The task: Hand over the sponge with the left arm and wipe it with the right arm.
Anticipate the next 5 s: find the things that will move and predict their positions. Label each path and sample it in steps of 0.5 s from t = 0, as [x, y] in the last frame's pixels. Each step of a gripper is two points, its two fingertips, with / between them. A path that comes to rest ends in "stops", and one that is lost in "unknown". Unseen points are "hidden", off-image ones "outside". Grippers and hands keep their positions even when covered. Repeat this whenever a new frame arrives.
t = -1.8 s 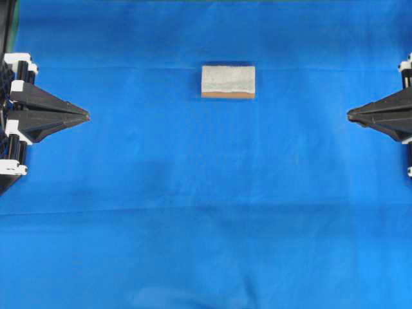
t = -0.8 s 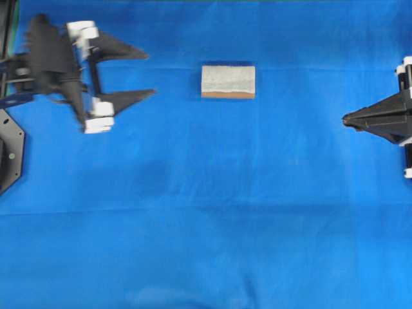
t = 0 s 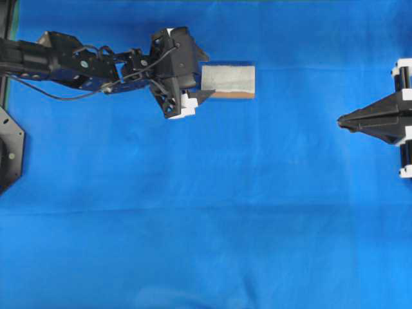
grey and orange sponge: [228, 82] [226, 84] [224, 87] [222, 95] [219, 123] [217, 138] [217, 135] [216, 131] [216, 129] [217, 129] [219, 128]
robot's left gripper: [210, 56]/[217, 97] [216, 58]/[222, 98] [214, 68]/[217, 86] [210, 88]/[213, 107] [207, 130]/[208, 150] [207, 129]/[208, 149] [207, 125]/[208, 146] [207, 120]/[209, 140] [207, 121]/[208, 138] [208, 121]/[209, 136] [199, 106]/[200, 154]
robot's right gripper: [345, 129]/[344, 115] [344, 126]/[343, 112] [343, 126]/[343, 111] [343, 121]/[342, 107] [341, 122]/[340, 108] [309, 129]/[309, 115] [259, 154]/[259, 104] [232, 155]/[234, 108] [227, 150]/[231, 105] [229, 138]/[230, 116] [236, 137]/[237, 115]

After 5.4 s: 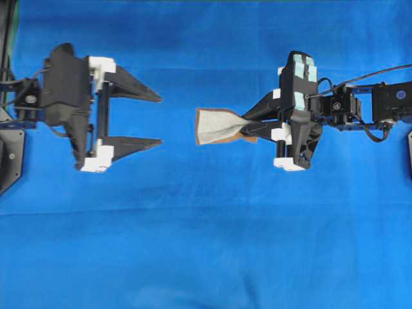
grey and orange sponge: [225, 126] [225, 131] [223, 157] [227, 135] [234, 94] [230, 132] [227, 178] [227, 159] [225, 137] [221, 164] [224, 150]
robot's left gripper: [161, 96]/[161, 146] [151, 93]/[150, 144] stops
robot's right gripper: [241, 137]/[242, 115] [241, 141]/[242, 120] [236, 167]/[237, 148] [242, 140]/[244, 122] [247, 99]/[251, 82] [241, 163]/[242, 144] [244, 200]/[243, 181] [243, 128]/[246, 110] [246, 102]/[250, 85] [238, 188]/[238, 169] [239, 190]/[238, 171]

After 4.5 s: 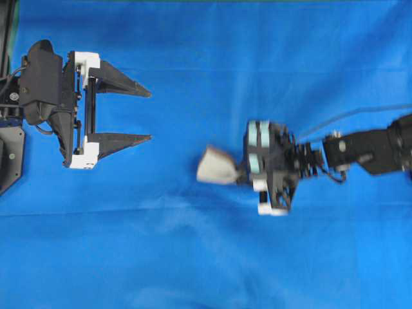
grey and orange sponge: [221, 167] [224, 149] [226, 135] [226, 133] stops
robot's left gripper: [150, 90]/[149, 141] [150, 90]/[149, 142] [150, 90]/[149, 142] [150, 90]/[149, 142] [150, 90]/[149, 142] [149, 92]/[148, 143] [149, 92]/[148, 143] [135, 83]/[134, 137] [81, 79]/[77, 135] [47, 90]/[42, 143] [52, 99]/[48, 149]
robot's right gripper: [238, 190]/[238, 171] [239, 188]/[238, 170] [241, 135]/[243, 117] [241, 137]/[242, 119] [242, 147]/[245, 108] [251, 133]/[256, 88] [266, 127]/[271, 79] [284, 123]/[290, 74] [356, 111]/[365, 58] [373, 128]/[379, 79] [372, 130]/[376, 80]

